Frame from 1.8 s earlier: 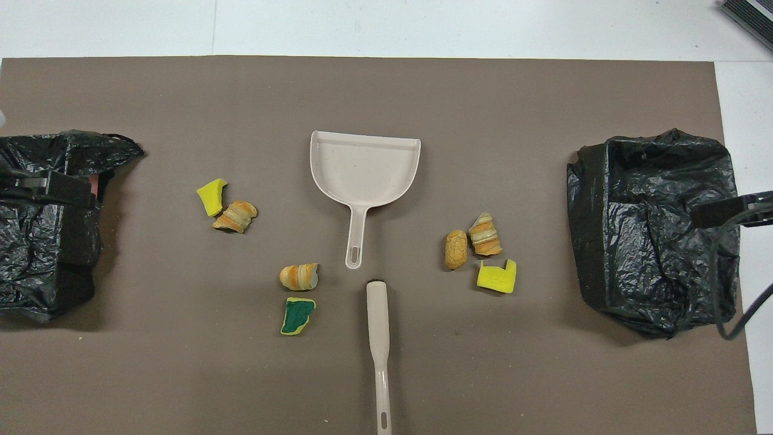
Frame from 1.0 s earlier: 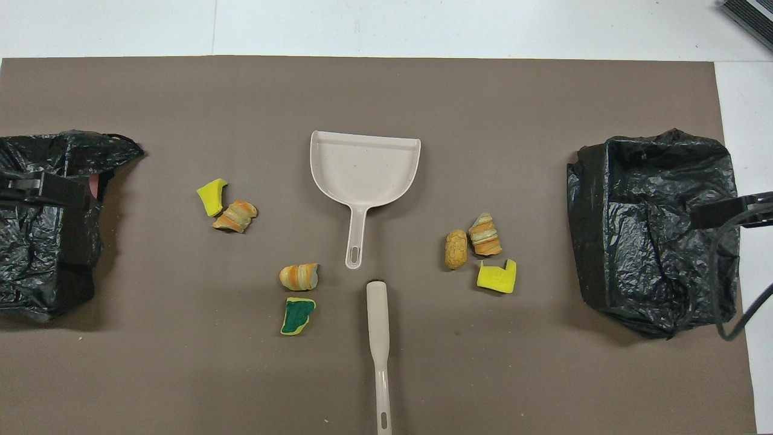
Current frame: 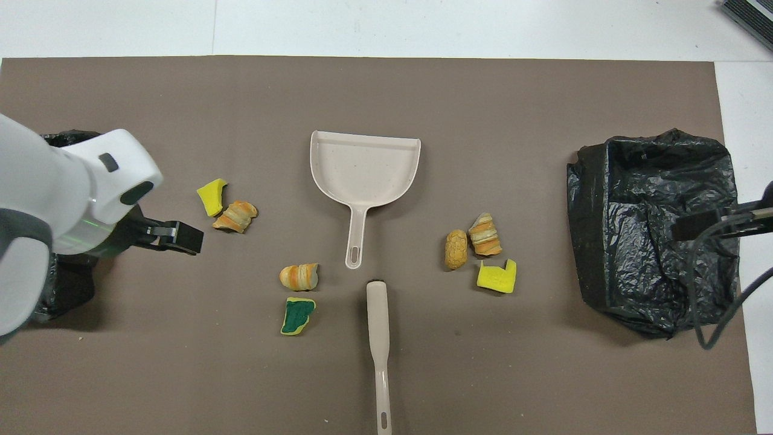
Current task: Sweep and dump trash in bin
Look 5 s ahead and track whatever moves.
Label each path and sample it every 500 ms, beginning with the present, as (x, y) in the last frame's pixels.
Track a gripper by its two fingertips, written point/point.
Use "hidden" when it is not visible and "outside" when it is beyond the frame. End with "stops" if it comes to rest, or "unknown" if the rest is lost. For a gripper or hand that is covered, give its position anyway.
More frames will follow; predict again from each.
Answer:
beige dustpan: (364, 176) (364, 176) (364, 176) (364, 176) (364, 176) (364, 176) (364, 176) (368, 173) (387, 171) (390, 217) (384, 260)
beige hand brush: (379, 353) (379, 353) (379, 353) (379, 353) (379, 353) (379, 353) (375, 351) (349, 344) (303, 319) (238, 271) (187, 233)
robot's left gripper: (186, 244)/(123, 238) (283, 298)/(223, 292) (356, 344)/(302, 337) (409, 371)/(363, 368) (414, 382)/(369, 380) (398, 382)/(371, 382) (383, 380)/(370, 380) (357, 376)/(344, 377) (316, 352)/(302, 353) (247, 303)/(233, 304) (183, 257)/(170, 257)
robot's right gripper: (746, 222)/(679, 231) (647, 230)/(586, 237) (520, 225)/(467, 221) (469, 219)/(421, 207) (411, 224)/(366, 212) (383, 224)/(339, 217) (370, 241)/(333, 238) (366, 238)/(351, 236) (420, 227)/(405, 232) (466, 251)/(458, 265) (463, 273)/(460, 288)

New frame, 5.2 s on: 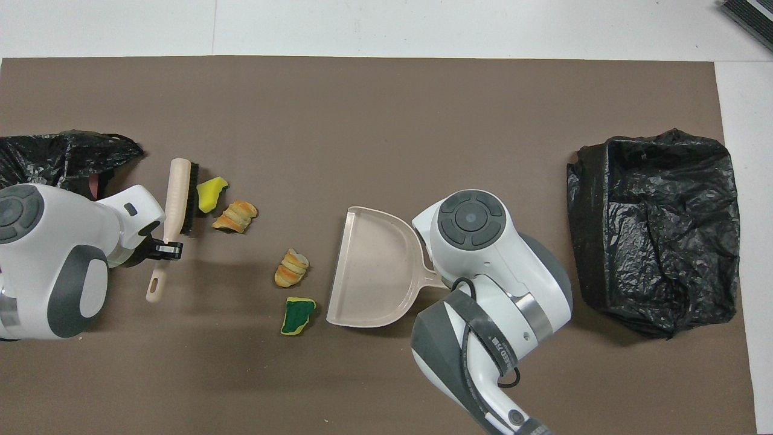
beige hand brush: (174, 224) (200, 238) (223, 264) (232, 298) (279, 317) (340, 318) (342, 298) (269, 260) (302, 271) (337, 291) (285, 262)
small yellow sponge piece: (211, 195) (231, 192) (249, 207) (253, 220) (284, 231) (306, 252) (306, 261) (306, 261) (333, 275) (370, 298) (373, 293)
striped croissant piece: (236, 216) (243, 222) (259, 233) (270, 239) (307, 237) (333, 233) (337, 238) (337, 238) (339, 238) (379, 252) (382, 248)
rounded striped croissant piece: (291, 268) (291, 268) (291, 268) (291, 268) (310, 270) (364, 260) (366, 260) (366, 260) (366, 260) (389, 274) (392, 270)
green and yellow sponge piece: (297, 315) (297, 315) (297, 315) (297, 315) (311, 316) (367, 318) (372, 319) (372, 319) (372, 319) (367, 319) (367, 313)
robot's left gripper: (171, 252)/(159, 251) (201, 263)/(189, 260) (228, 290)/(215, 289) (230, 324)/(217, 324) (285, 344)/(273, 346) (347, 344)/(334, 344) (352, 327)/(338, 327) (274, 288)/(261, 289) (299, 295)/(287, 293) (336, 322)/(325, 317) (284, 288)/(273, 286)
robot's right gripper: (461, 275)/(458, 291) (454, 284)/(452, 300) stops

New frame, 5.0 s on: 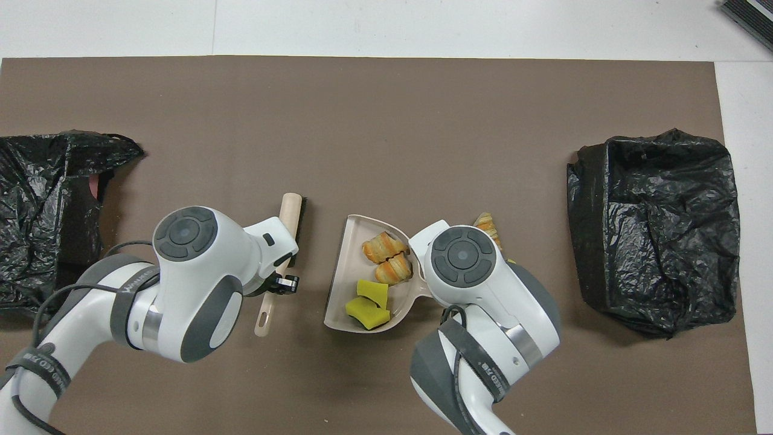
beige dustpan: (379, 277) (480, 236) (615, 221) (693, 233) (716, 245) (724, 249) (746, 257) (726, 264) (572, 225) (434, 197) (356, 157)
beige hand brush: (281, 260) (280, 275) (313, 316) (327, 329) (322, 320) stops
small yellow sponge piece: (373, 292) (470, 256) (602, 242) (683, 251) (690, 262) (661, 269) (650, 269) stops
striped croissant piece: (382, 248) (480, 206) (611, 188) (684, 198) (675, 215) (640, 225) stops
rounded striped croissant piece: (393, 269) (492, 232) (625, 216) (705, 221) (705, 230) (673, 238) (670, 245) (675, 246) hidden (675, 247) (675, 247)
green and yellow sponge piece: (367, 313) (461, 278) (593, 265) (674, 273) (685, 286) (667, 294) (663, 294) (663, 294) hidden (663, 294) (663, 294)
robot's left gripper: (281, 287)/(269, 285) (278, 289)/(265, 290) (325, 346)/(312, 348) (333, 344)/(318, 347) (297, 260)/(251, 270) (213, 207)/(162, 214) (140, 205)/(86, 207) (102, 202)/(39, 203) stops
robot's right gripper: (456, 286)/(453, 301) (559, 250)/(555, 267) (720, 244)/(716, 261) outside outside outside outside outside (671, 267)/(660, 284) (467, 278)/(450, 284) (365, 221)/(349, 223)

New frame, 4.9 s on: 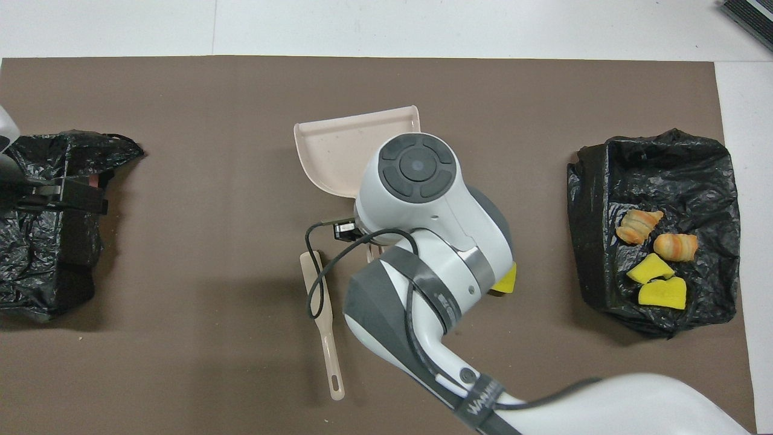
beige dustpan: (361, 158) (337, 151) (337, 153) (337, 153) (337, 153) (337, 153) (337, 153) (340, 155) (340, 154) (309, 146) (276, 138)
beige hand brush: (322, 320) (322, 320) (322, 320) (322, 320) (322, 320) (321, 319) (340, 317) (406, 308) (491, 291) (516, 286) (538, 282)
robot's left gripper: (99, 205)/(35, 206) (99, 205)/(35, 206) (99, 206)/(35, 206) (108, 204)/(44, 203) (234, 190)/(177, 187) (336, 198)/(288, 196) (353, 203)/(307, 201) (353, 211)/(327, 211) (345, 211)/(331, 211) (305, 193)/(290, 190) (224, 196)/(210, 185)
robot's right gripper: (379, 232)/(362, 234) (355, 219)/(340, 221) (355, 228)/(321, 234) (346, 312)/(300, 329) (356, 341)/(315, 360) (345, 343)/(324, 353) (352, 344)/(340, 349) (412, 343)/(399, 347) (503, 324)/(489, 326) (565, 298)/(551, 300) (559, 307)/(546, 309)

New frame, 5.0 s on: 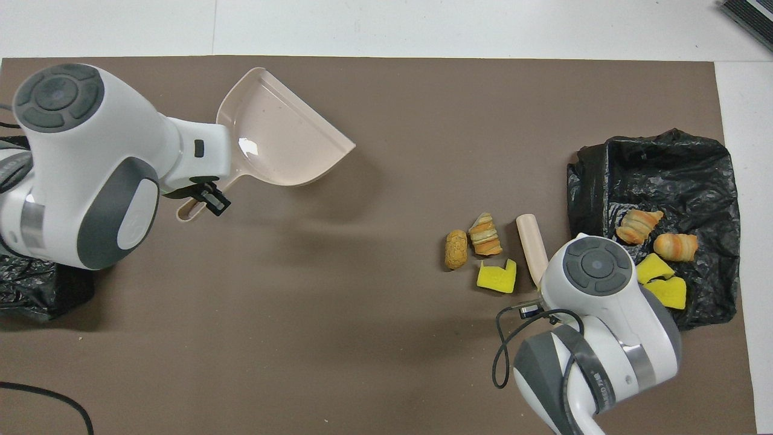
beige dustpan: (274, 138) (284, 201) (332, 256) (346, 265) (343, 259) (305, 220) (243, 187) (158, 182) (69, 200) (2, 217) (2, 227)
beige hand brush: (540, 282) (511, 288) (474, 295) (415, 306) (387, 316) (404, 333) (385, 353) (377, 353) stops
small brown bread roll: (455, 249) (455, 249) (427, 257) (377, 272) (334, 270) (299, 235) (237, 203) (151, 199) (59, 215) (0, 231) hidden
tapered striped croissant piece: (484, 236) (482, 236) (449, 240) (395, 243) (352, 232) (314, 194) (256, 160) (173, 154) (84, 171) (14, 187) hidden
notched yellow and green sponge piece: (496, 277) (482, 282) (446, 289) (396, 298) (359, 292) (331, 256) (269, 227) (182, 225) (87, 243) (18, 261) hidden
robot's left gripper: (219, 197)/(206, 186) (205, 230)/(200, 215) (255, 267)/(254, 251) (281, 289)/(280, 274) (279, 278)/(277, 262) (230, 239)/(227, 224) (165, 204)/(163, 188) (67, 193)/(66, 176) outside outside outside
robot's right gripper: (557, 308)/(544, 310) (523, 316)/(510, 317) (483, 326)/(471, 327) (422, 339)/(410, 340) (391, 356)/(378, 357) (420, 372)/(405, 374) (385, 390)/(371, 391) (384, 386)/(371, 386) (399, 372)/(360, 376) (457, 273)/(409, 274) (574, 215)/(522, 218)

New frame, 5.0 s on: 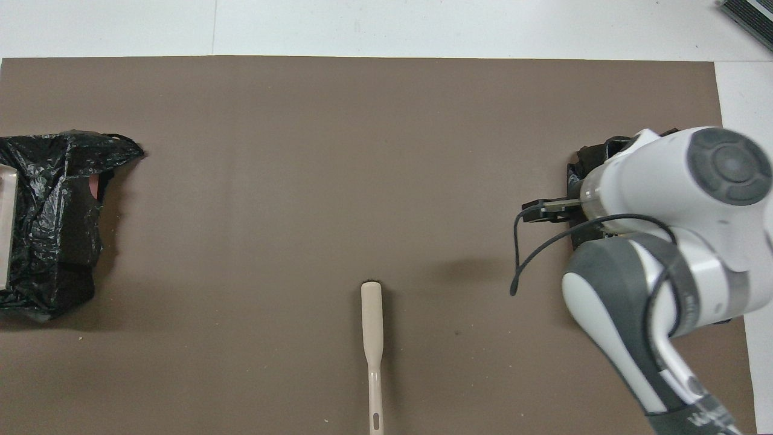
beige dustpan: (2, 227) hidden hidden (16, 209) (105, 172) (213, 158) (315, 166) (369, 175) (373, 180) stops
tapered striped croissant piece: hidden (14, 198) (34, 199) (34, 199) (34, 199) hidden (34, 199) (34, 199) (34, 199) (34, 199) hidden
robot's left gripper: outside outside outside outside (32, 243)/(14, 232) (200, 237)/(180, 235) (317, 246)/(299, 245) (374, 242)/(359, 241) (379, 245)/(364, 245) (373, 230)/(331, 232) (299, 189)/(247, 196)
robot's right gripper: (582, 213)/(530, 216) (704, 206)/(643, 209) outside/(713, 220) outside/(713, 226) outside/(715, 224) stops

